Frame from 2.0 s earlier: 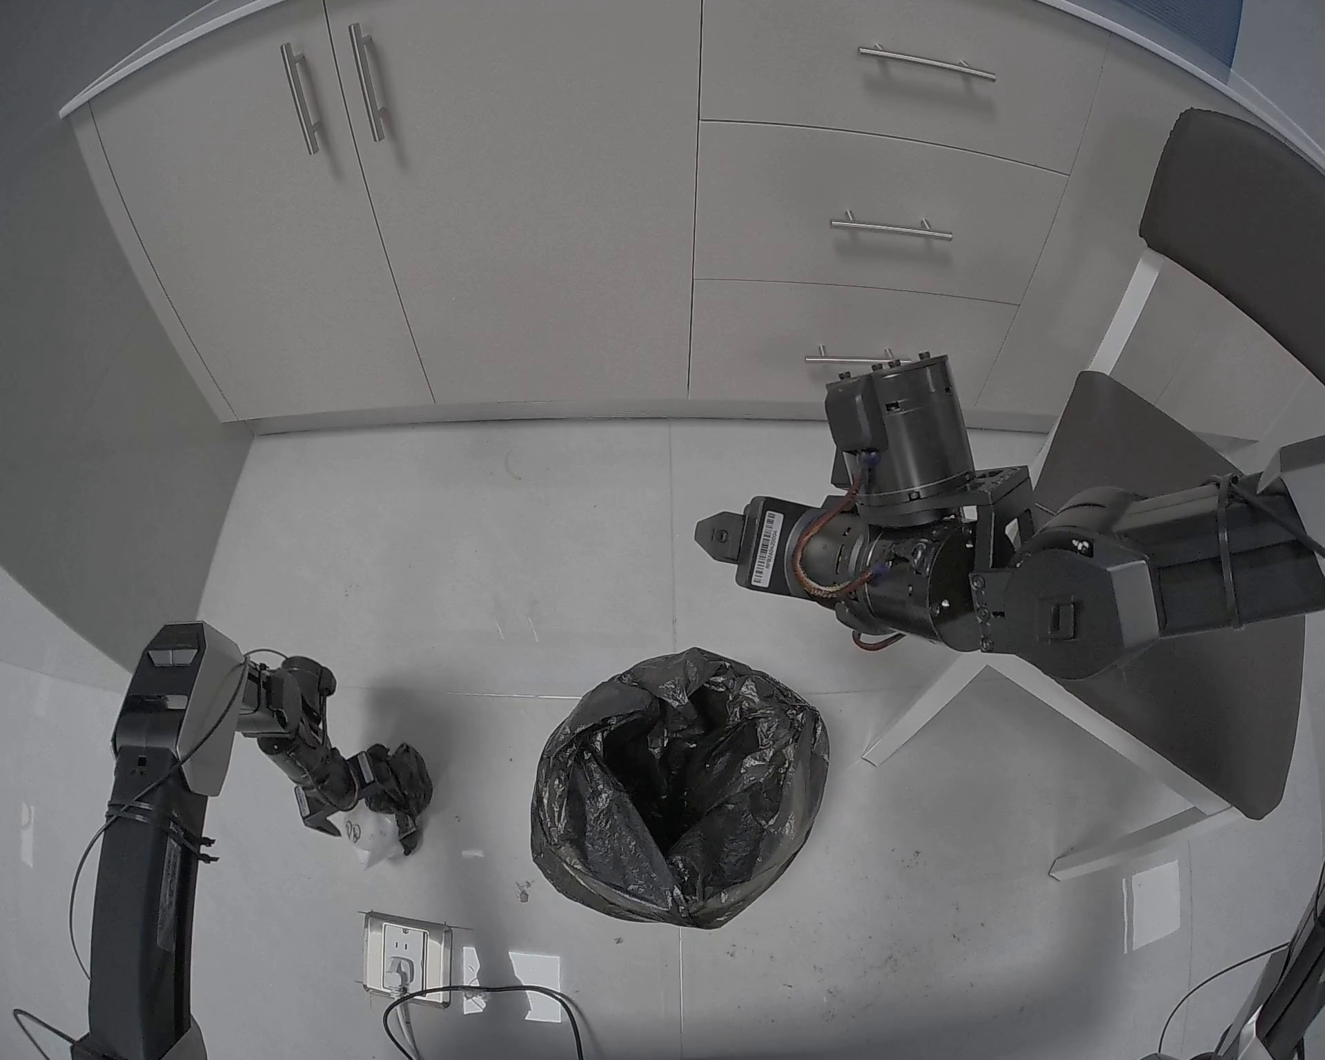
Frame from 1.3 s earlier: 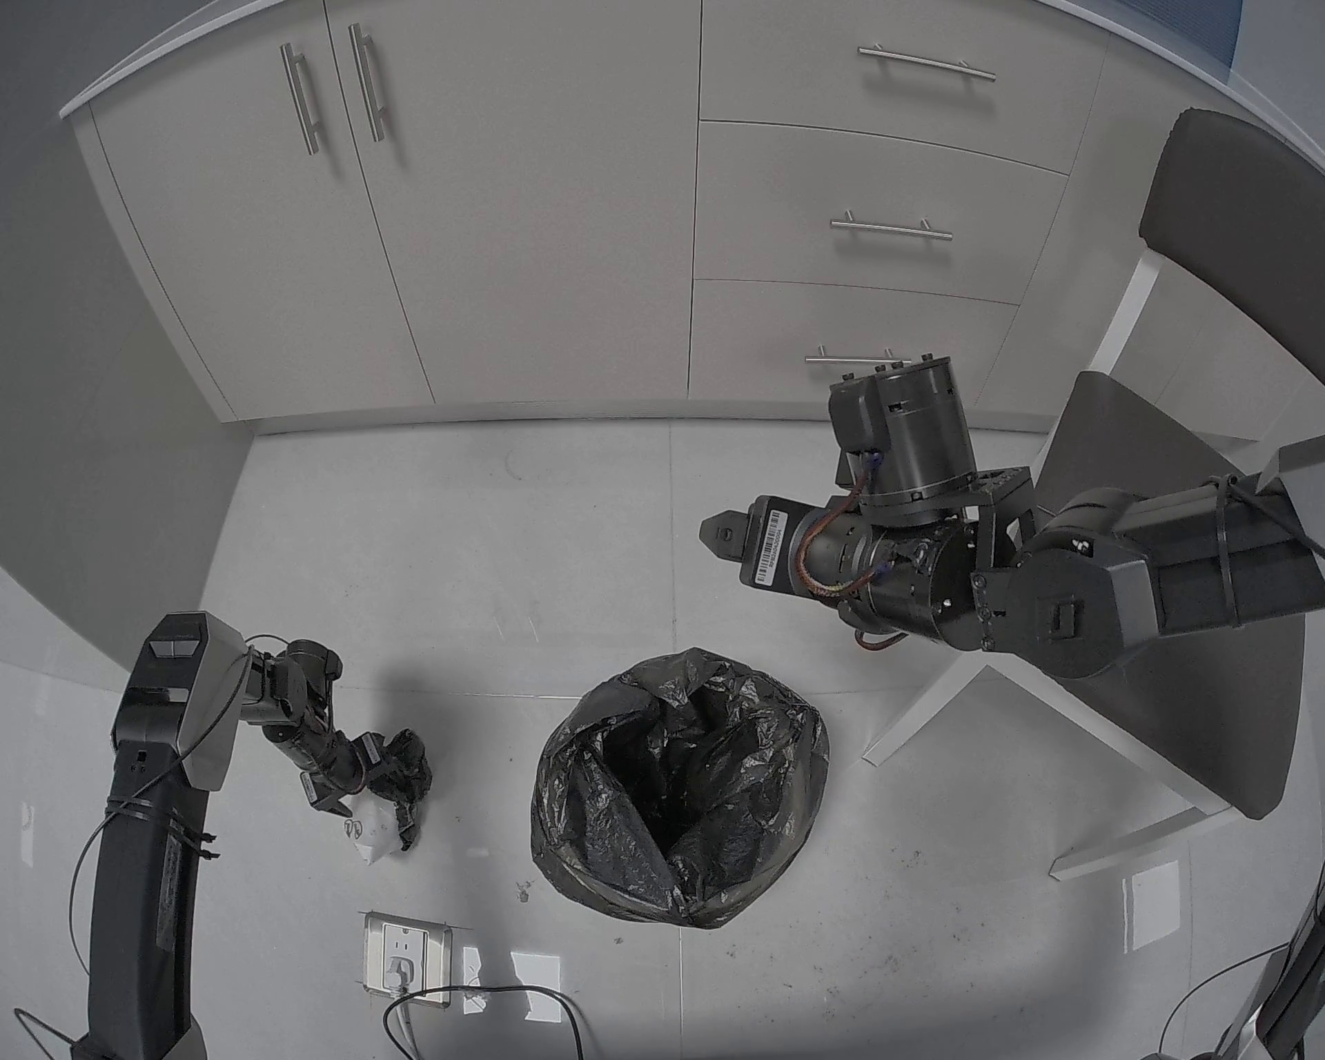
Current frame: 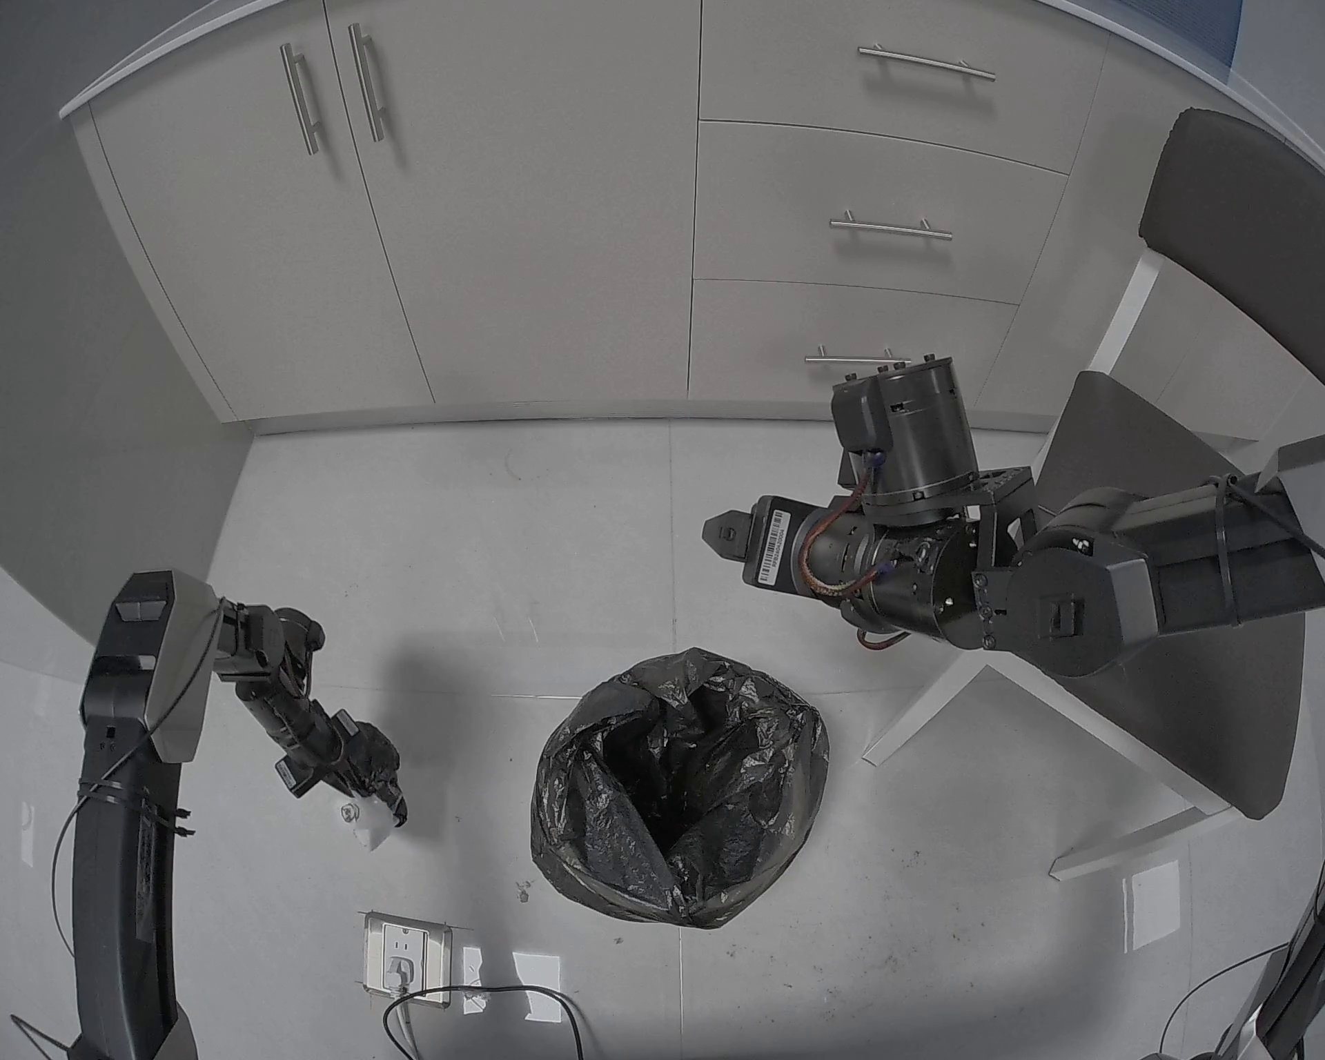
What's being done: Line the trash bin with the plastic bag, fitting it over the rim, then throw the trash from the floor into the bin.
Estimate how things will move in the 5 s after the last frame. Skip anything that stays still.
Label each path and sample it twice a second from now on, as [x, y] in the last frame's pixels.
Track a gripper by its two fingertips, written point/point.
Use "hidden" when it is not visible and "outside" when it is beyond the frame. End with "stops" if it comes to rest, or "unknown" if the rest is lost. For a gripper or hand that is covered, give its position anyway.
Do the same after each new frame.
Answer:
crumpled black plastic bag: [371, 768] [368, 667] [400, 590] [499, 613] [608, 702] [680, 758] [687, 763] [686, 774] [677, 795] stops
crumpled white tissue: [368, 818] [375, 727] [414, 662] [513, 704] [605, 795] [669, 849] [678, 849] [676, 847] [663, 843] stops
robot's left gripper: [355, 793]/[358, 790] [354, 702]/[357, 697] [385, 637]/[388, 630] [481, 670]/[486, 662] [621, 767]/[628, 760] [651, 812]/[659, 806] [669, 803]/[675, 798] [651, 827]/[701, 785] [639, 835]/[713, 774] [650, 827]/[656, 825] [691, 815]/[696, 814]
robot's right gripper: [713, 525]/[832, 551] [718, 521]/[840, 546] [756, 503]/[880, 530] [807, 506]/[927, 537] [853, 490]/[960, 530] [908, 440]/[996, 495] [937, 458]/[1014, 517] [942, 454]/[1018, 514] [945, 451]/[1020, 511] [946, 451]/[1020, 512] [955, 430]/[1025, 495]

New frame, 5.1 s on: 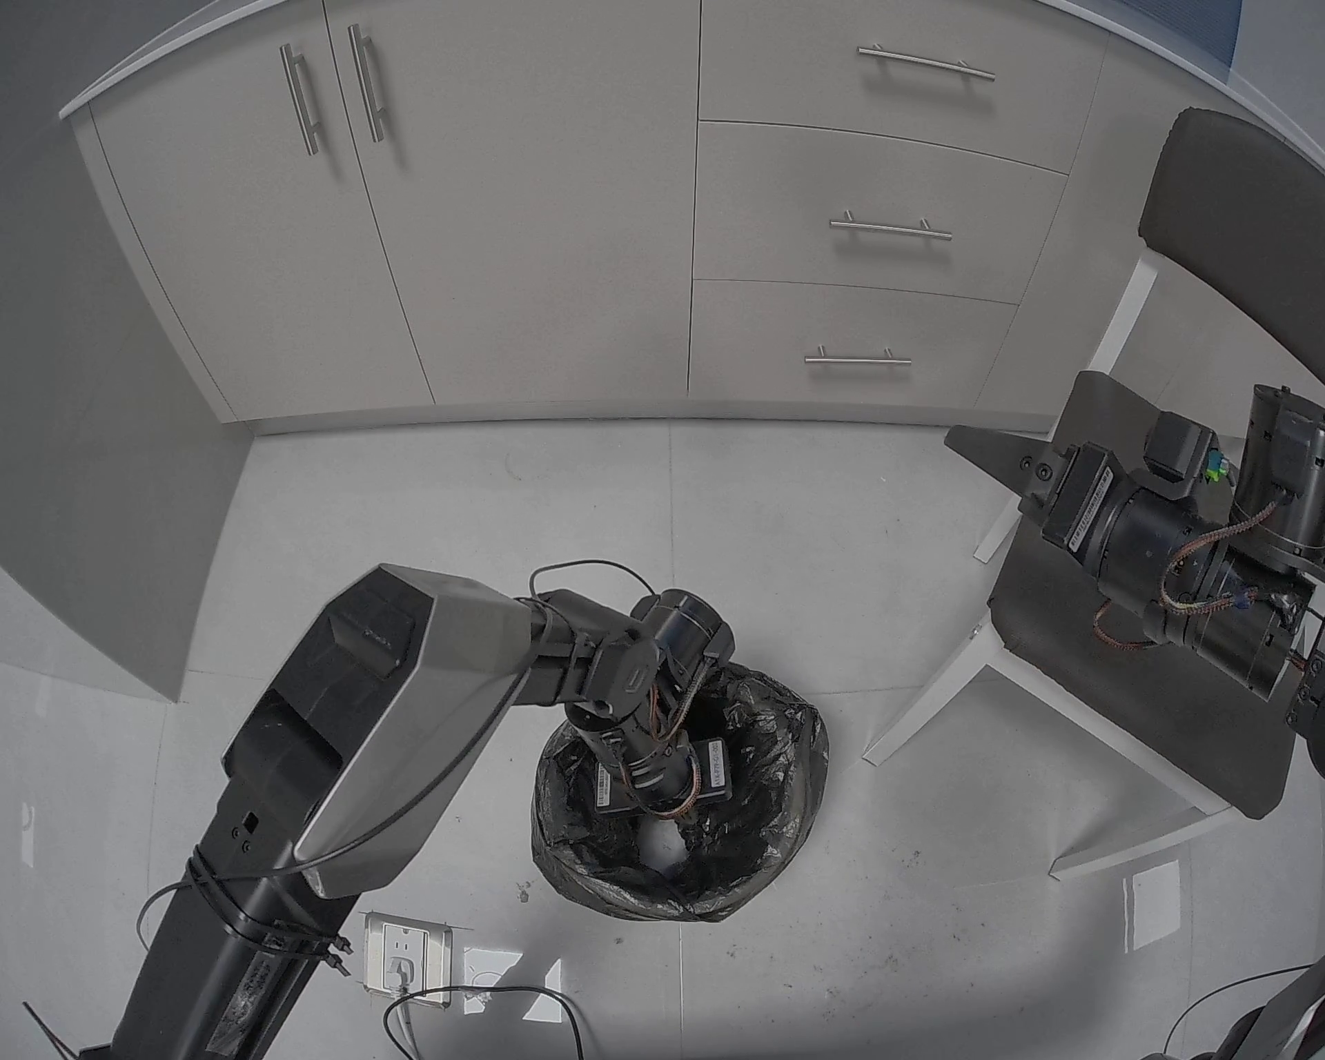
robot's left gripper: [690, 818]/[695, 817] [689, 844]/[694, 844] [671, 871]/[675, 871] [666, 845]/[670, 845] [675, 782]/[680, 781] [601, 697]/[607, 695] [261, 709]/[269, 707] outside outside outside [9, 917]/[12, 918]
robot's right gripper: [956, 430]/[1026, 495] [970, 405]/[1033, 473] [974, 412]/[1036, 478] [974, 412]/[1035, 478] [961, 435]/[1025, 498] [1033, 488]/[1104, 540] [1299, 401]/outside outside outside outside outside

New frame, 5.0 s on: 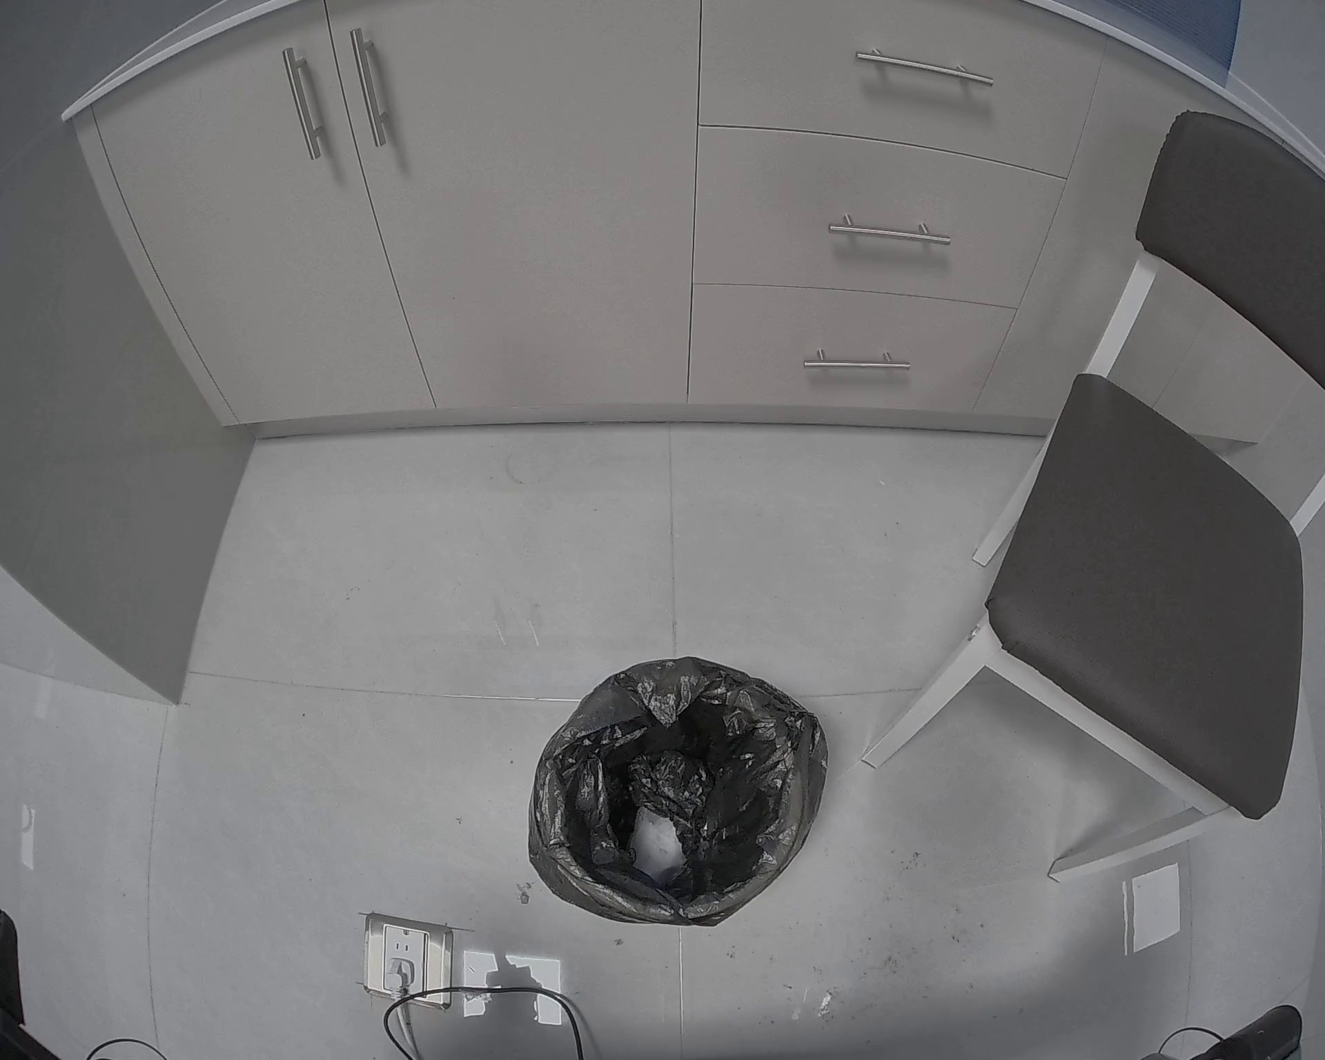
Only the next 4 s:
robot's left gripper: [9, 917]/[12, 918] [64, 906]/[68, 907] [107, 921]/[111, 924] [99, 910]/[103, 913] stops
robot's right gripper: outside [1324, 803]/outside [1308, 812]/outside outside [1248, 874]/[1313, 845] [1192, 932]/[1256, 870] [1236, 901]/[1302, 848] [1246, 891]/[1316, 845] [1237, 901]/[1307, 852]

